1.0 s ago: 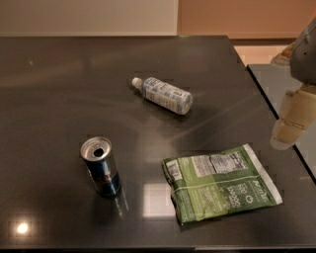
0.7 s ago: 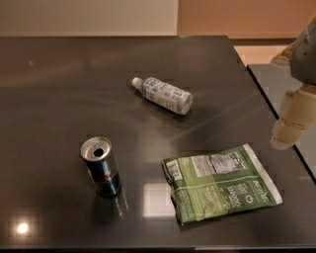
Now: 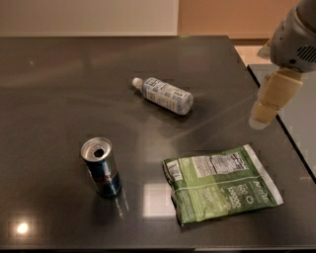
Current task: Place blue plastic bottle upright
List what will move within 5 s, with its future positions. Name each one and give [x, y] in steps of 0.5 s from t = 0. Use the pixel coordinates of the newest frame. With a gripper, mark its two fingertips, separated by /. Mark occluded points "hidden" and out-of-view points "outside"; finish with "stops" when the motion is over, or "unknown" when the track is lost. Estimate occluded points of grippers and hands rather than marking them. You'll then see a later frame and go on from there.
clear plastic bottle with blue label: [164, 95] [164, 95] [164, 95] [164, 95] [164, 95] [164, 95] [164, 95] [164, 95] [164, 95] [164, 94] [165, 87]
robot gripper: [256, 126]/[259, 55] [227, 106]/[240, 51] [200, 96]/[219, 53] [181, 91]/[200, 59] [168, 91]/[184, 69] [158, 92]/[172, 76] [153, 96]/[170, 78] [147, 99]/[168, 80] [144, 101]/[164, 83] [150, 89]/[160, 82] [150, 82]/[159, 77]

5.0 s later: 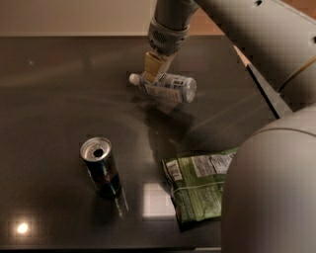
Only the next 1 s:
clear plastic bottle with blue label: [165, 87] [178, 114] [174, 137]
robot gripper: [150, 82]/[159, 77] [157, 73]/[162, 71] [161, 70]/[164, 69]

